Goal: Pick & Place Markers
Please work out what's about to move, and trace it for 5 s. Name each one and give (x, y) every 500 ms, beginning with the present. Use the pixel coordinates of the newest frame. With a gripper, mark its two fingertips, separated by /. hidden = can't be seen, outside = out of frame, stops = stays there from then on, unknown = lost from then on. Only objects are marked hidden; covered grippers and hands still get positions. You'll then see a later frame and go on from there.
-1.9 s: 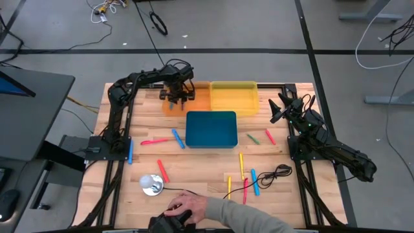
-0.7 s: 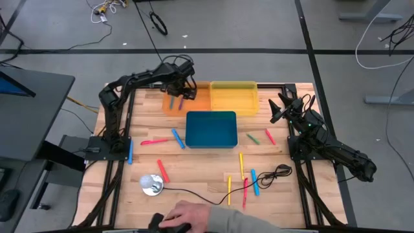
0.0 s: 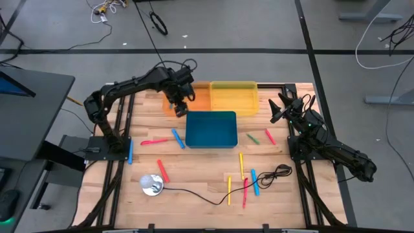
robot's left gripper: (181, 104)/(184, 111) (184, 120)/(184, 128) (178, 121)/(177, 130) (167, 124)/(166, 133) (156, 127)/(156, 136) (154, 128)/(154, 137) (158, 131)/(159, 139) (162, 135)/(163, 143) (164, 134)/(164, 143) (165, 141)/(165, 142) (166, 141)/(166, 141)

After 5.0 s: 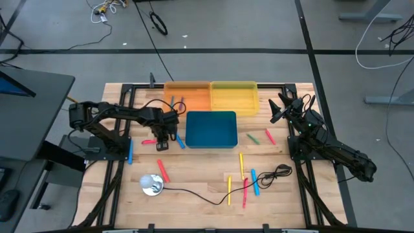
pink pen: (155, 141) (155, 138) (154, 134) (154, 129) (159, 125) (172, 121) (185, 117) (198, 118) (203, 121) (204, 123) (207, 125)
robot's left gripper: (166, 141)/(166, 141) (168, 137)/(168, 137) (169, 131)/(169, 131) (167, 127)/(167, 127) (170, 125)/(170, 125) (185, 118)/(185, 118) (198, 117)/(198, 117) (213, 119)/(213, 119) (215, 121)/(215, 121) (217, 124)/(217, 124) (217, 126)/(217, 127)

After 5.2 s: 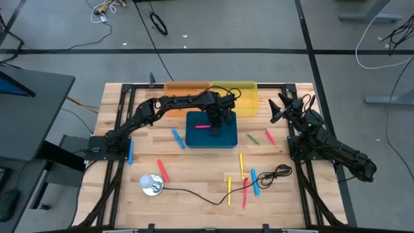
robot's left gripper: (217, 125)/(218, 129) (218, 124)/(218, 131) (216, 123)/(216, 129) (208, 121)/(208, 127) (205, 125)/(203, 131) (198, 128)/(196, 134) (187, 124)/(183, 131) (177, 127)/(171, 132) (178, 125)/(172, 130) (178, 130)/(172, 134) (177, 132)/(171, 137)

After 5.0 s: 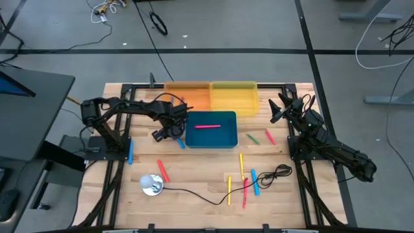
pink pen: (208, 126) (208, 126) (208, 126) (208, 126) (224, 127) (229, 128) stops
blue marker: (178, 138) (178, 139) (179, 140) (182, 145) (188, 142) (190, 145) (199, 147) (210, 131) (213, 106) (212, 104) (210, 101)
teal bin: (212, 129) (212, 129) (212, 129) (213, 129) (224, 134) (227, 136) stops
robot's left gripper: (177, 132)/(171, 137) (175, 134)/(169, 138) (172, 138)/(171, 139) (176, 143)/(175, 145) (183, 140)/(182, 141) (182, 144)/(181, 146) (192, 147)/(191, 148) (206, 135)/(205, 137) (214, 112)/(214, 114) (212, 106)/(212, 108) (212, 107)/(212, 110)
robot's right gripper: (268, 99)/(277, 94) (268, 99)/(277, 94) (268, 99)/(277, 94) (268, 99)/(277, 94) (268, 99)/(277, 94) (269, 98)/(278, 93) (265, 103)/(273, 97) (256, 115)/(263, 107) (256, 115)/(262, 107) (257, 110)/(263, 102) (257, 95)/(263, 84)

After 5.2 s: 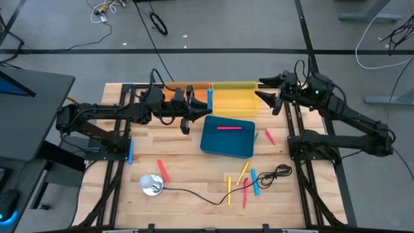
blue marker: (210, 100) (210, 101) (210, 102) (210, 103) (210, 105) (213, 104) (219, 93) (225, 80) (232, 67) (240, 75) (247, 81)
robot's left gripper: (212, 107)/(212, 110) (213, 109)/(212, 111) (213, 109)/(212, 111) (213, 109)/(212, 112) (213, 110)/(212, 113) (212, 109)/(211, 118) (206, 105)/(204, 114) stops
robot's right gripper: (254, 92)/(257, 80) (239, 97)/(240, 84) (216, 107)/(216, 92) (208, 117)/(207, 102) (208, 110)/(208, 107) (210, 107)/(210, 105) (225, 77)/(226, 76) (228, 60)/(230, 60) (230, 66)/(231, 66) (238, 71)/(240, 71) (244, 82)/(246, 82)

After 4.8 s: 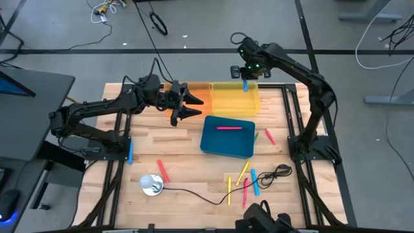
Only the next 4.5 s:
blue marker: (245, 80) (250, 82) (249, 91) (249, 99) stops
robot's right gripper: (243, 79)/(245, 79) (248, 81)/(250, 81) (247, 90)/(248, 90) (248, 99)/(249, 99) (246, 99)/(251, 99) (245, 99)/(250, 99) (242, 88)/(248, 88) (247, 84)/(254, 84) (244, 81)/(251, 80) (240, 84)/(245, 81)

